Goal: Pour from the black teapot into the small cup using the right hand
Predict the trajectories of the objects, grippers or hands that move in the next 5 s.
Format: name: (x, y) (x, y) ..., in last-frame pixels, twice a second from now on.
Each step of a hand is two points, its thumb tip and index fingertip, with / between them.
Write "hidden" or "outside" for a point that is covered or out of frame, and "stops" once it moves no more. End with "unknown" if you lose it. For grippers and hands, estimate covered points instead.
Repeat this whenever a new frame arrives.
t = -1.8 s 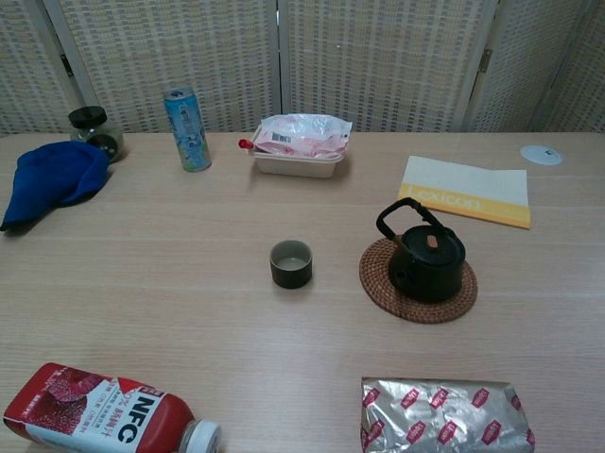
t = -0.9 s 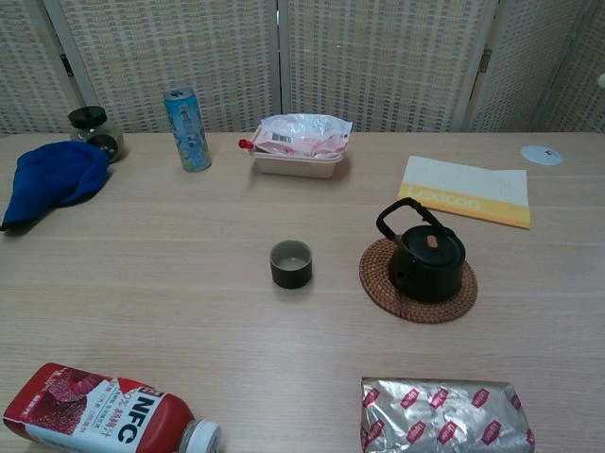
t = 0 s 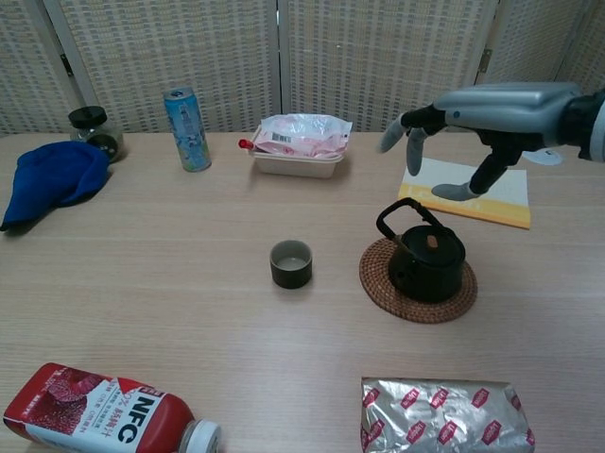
black teapot: (424, 259) (424, 259) (424, 259) (424, 259) (428, 259) (432, 260) (437, 265) stops
five-fingered robot hand: (434, 191)/(382, 150) (395, 206)/(344, 172) (396, 229)/(344, 187) (400, 248)/(346, 204) (407, 252)/(354, 208) (425, 249)/(368, 202) (472, 263)/(406, 206) (502, 267)/(436, 208) (518, 273)/(465, 220) (495, 294)/(465, 243) (487, 299)/(464, 252)

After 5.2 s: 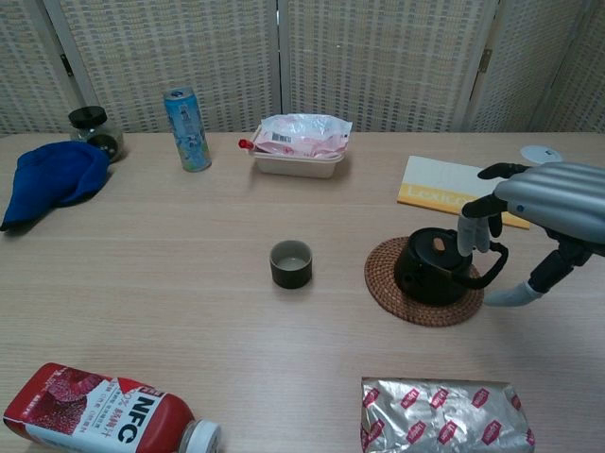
black teapot: (440, 266) (440, 266) (440, 266) (440, 266) (441, 267) (446, 269) (445, 267) (453, 269) (454, 252) (460, 244) (458, 229)
five-fingered robot hand: (486, 300)/(464, 254) (480, 310)/(464, 270) (484, 320)/(469, 281) (490, 332)/(475, 292) (499, 343)/(486, 303) (504, 328)/(507, 300) (474, 305)/(499, 273) (443, 274)/(488, 235) (436, 247)/(490, 210) (434, 217)/(493, 199) (430, 194)/(482, 184)

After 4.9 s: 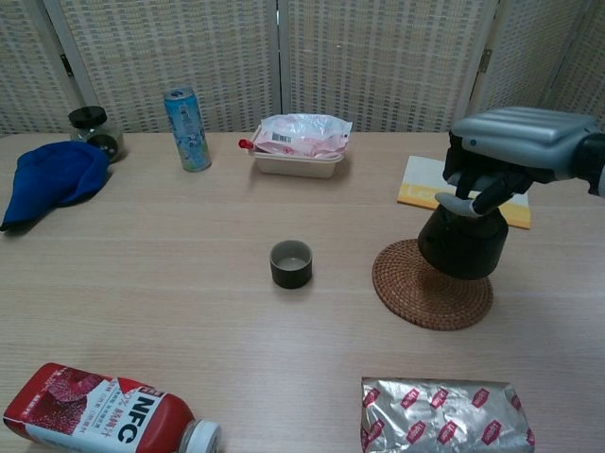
black teapot: (463, 233) (436, 214) (400, 200) (356, 196) (328, 197) (322, 196) (315, 195) (313, 192) (314, 189) stops
five-fingered robot hand: (437, 196)/(490, 187) (404, 185)/(451, 174) (362, 181)/(402, 169) (314, 189)/(348, 175) (285, 197)/(316, 181) (277, 201)/(306, 183) (271, 204)/(298, 186) (269, 205)/(296, 187) (271, 203)/(297, 185) stops

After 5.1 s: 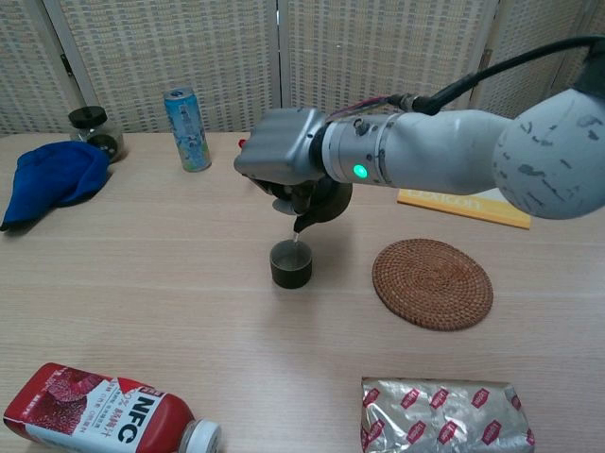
black teapot: (317, 187) (314, 189) (320, 195) (351, 197) (422, 205) (443, 242) (436, 248) (434, 265) (436, 259) (429, 260) (427, 260)
five-fingered robot hand: (274, 204)/(300, 187) (271, 205)/(297, 188) (275, 200)/(305, 183) (309, 184)/(345, 167) (388, 171)/(431, 153) (418, 216)/(460, 190) (435, 247)/(470, 203) (440, 260)/(472, 215) (441, 260)/(471, 216) (447, 266)/(463, 239) (448, 269)/(426, 243)

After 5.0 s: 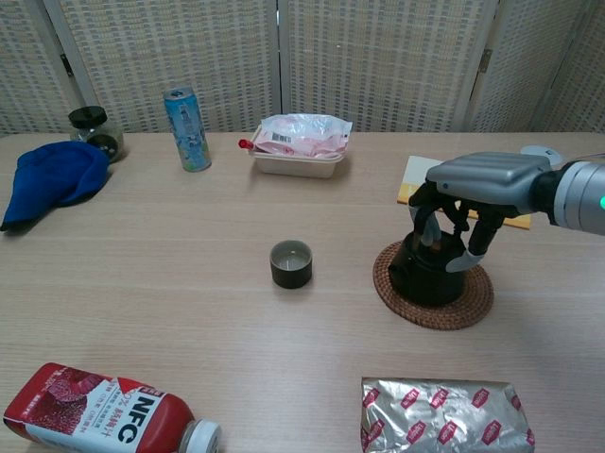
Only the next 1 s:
five-fingered robot hand: (448, 269)/(426, 243) (446, 264)/(389, 208) (491, 210)/(428, 128)

